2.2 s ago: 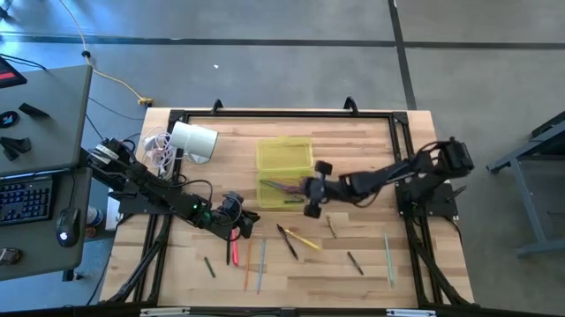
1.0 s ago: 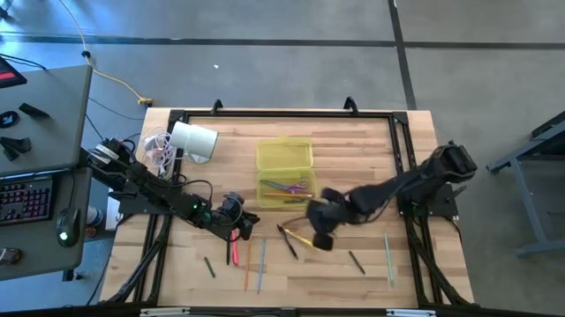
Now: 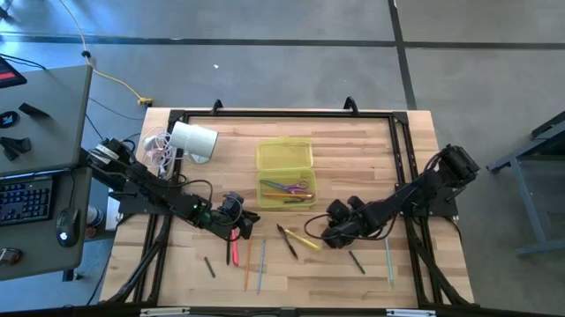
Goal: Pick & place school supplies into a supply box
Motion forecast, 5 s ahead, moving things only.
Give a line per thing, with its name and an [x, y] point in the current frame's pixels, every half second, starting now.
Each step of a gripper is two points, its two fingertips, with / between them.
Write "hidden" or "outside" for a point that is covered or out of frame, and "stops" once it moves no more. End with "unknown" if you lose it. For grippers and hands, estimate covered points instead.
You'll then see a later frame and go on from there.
robot's right gripper: [329, 221]/[332, 218] [330, 223]/[332, 219] [329, 219]/[329, 219] [295, 198]/[296, 197] [301, 185]/[302, 184] [293, 190]/[295, 186] [316, 252]/[316, 247] [373, 264]/[376, 260] [396, 249]/[399, 246] [395, 241]/[398, 237] [388, 242]/[391, 239]

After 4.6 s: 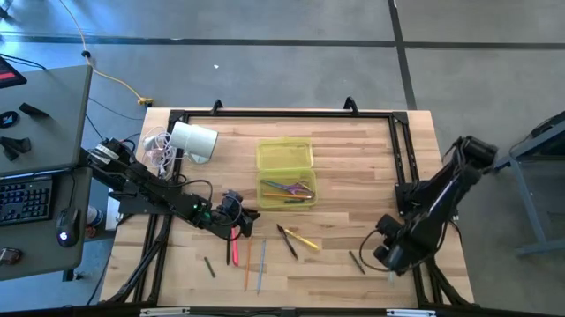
mint green pencil: [388, 260] [382, 262] [376, 264] [374, 267] hidden hidden hidden hidden [286, 196] stops
robot's left gripper: [258, 213]/[261, 216] [258, 212]/[261, 216] [258, 211]/[261, 214] [258, 211]/[261, 214] [258, 211]/[261, 214] [258, 210]/[261, 214] [257, 212]/[261, 215] [258, 223]/[260, 228] [249, 220]/[251, 225] [236, 213]/[237, 219] [239, 215]/[241, 221]
robot's right gripper: [391, 241]/[394, 237] [390, 240]/[393, 237] [374, 247]/[377, 244] [366, 254]/[368, 251] [357, 246]/[357, 245] [307, 206]/[307, 206] [276, 184]/[276, 184] [279, 186]/[280, 182] [281, 197]/[281, 189] [304, 235]/[303, 227] [308, 240]/[307, 232]

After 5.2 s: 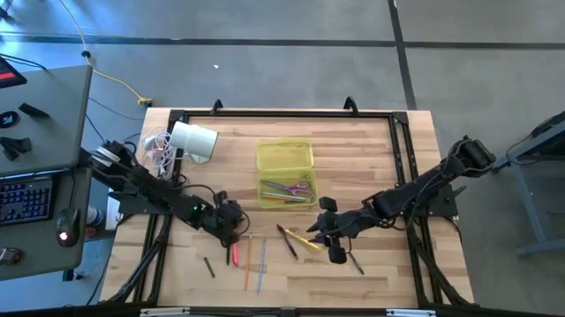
yellow highlighter: [302, 239] [302, 239] [302, 239] [302, 239] [302, 239] [302, 239] [302, 239] [301, 240] [302, 240] [302, 240] [311, 229]
robot's left gripper: [242, 216]/[244, 221] [245, 215]/[246, 216] [264, 205]/[264, 208] [280, 175]/[281, 178] [287, 181]/[290, 185] [294, 169]/[298, 176] [297, 167]/[302, 174] [295, 169]/[299, 175] [293, 170]/[298, 176] [293, 170]/[298, 176] [293, 163]/[297, 170]

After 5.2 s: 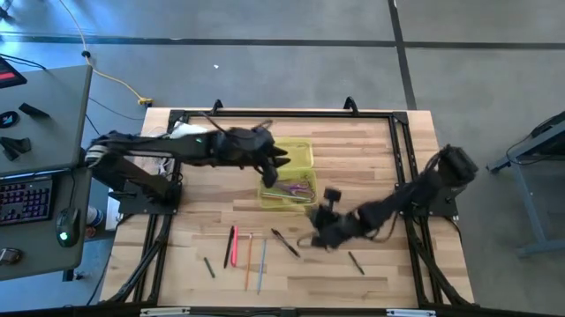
yellow highlighter: [318, 222] [292, 189] [290, 194] stops
pink highlighter: [235, 246] [235, 246] [235, 246] [235, 246] [235, 246] [235, 246] [236, 246] [238, 247] [240, 248] [245, 250] [248, 251]
robot's left gripper: [287, 153]/[291, 161] [278, 158]/[282, 166] [266, 172]/[269, 179] [230, 232]/[234, 240] [222, 248]/[229, 254] [225, 243]/[232, 248] [225, 245]/[232, 249] [228, 248]/[236, 252] [229, 248]/[236, 252] [227, 245]/[234, 249] [237, 242]/[238, 243]
robot's right gripper: [305, 210]/[305, 208] [295, 188]/[296, 186] [290, 200]/[291, 192] [298, 226]/[298, 217] [301, 233]/[302, 224] [303, 233]/[303, 224] stops

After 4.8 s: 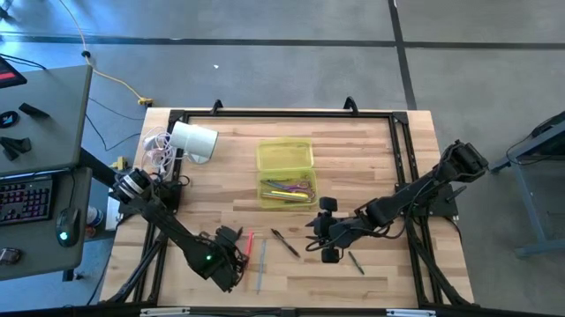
slim black pen: [233, 246] [238, 241] hidden hidden [238, 240] [225, 213] [207, 180] [199, 167] stops
robot's left gripper: [232, 245]/[234, 246] [255, 227]/[255, 227] [257, 233]/[261, 238] [242, 240]/[244, 242] [243, 233]/[245, 235] [247, 230]/[253, 235] [247, 228]/[252, 231] [249, 228]/[255, 232] [251, 234]/[252, 234] [258, 228]/[259, 229] [253, 226]/[259, 230]

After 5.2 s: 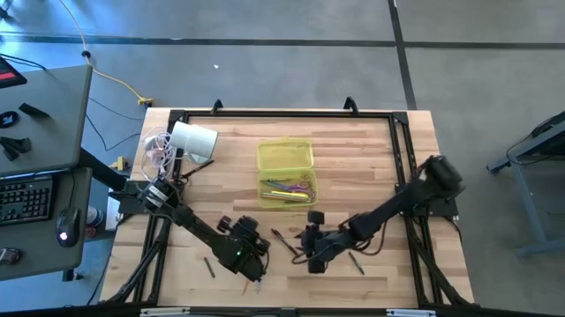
black pen: [285, 243] [286, 241] [288, 239] [289, 239] [289, 239] [284, 244] [292, 234] [282, 204] [276, 194] [277, 190] [285, 189]
robot's left gripper: [249, 223]/[255, 227] [246, 221]/[252, 225] [246, 222]/[252, 225] [247, 223]/[252, 226] [247, 223]/[253, 226] [247, 223]/[253, 226] [247, 223]/[253, 227] [249, 224]/[255, 227] [247, 224]/[253, 228] [228, 212]/[233, 217] [191, 182]/[195, 184]
robot's right gripper: [295, 247]/[295, 239] [286, 255]/[287, 247] [282, 250]/[285, 242] [289, 245]/[293, 238] [288, 243]/[292, 237] [294, 248]/[294, 247] [296, 237]/[296, 237] [289, 195]/[289, 194] [289, 193]/[290, 189] [281, 196]/[282, 188] [297, 218]/[298, 210]

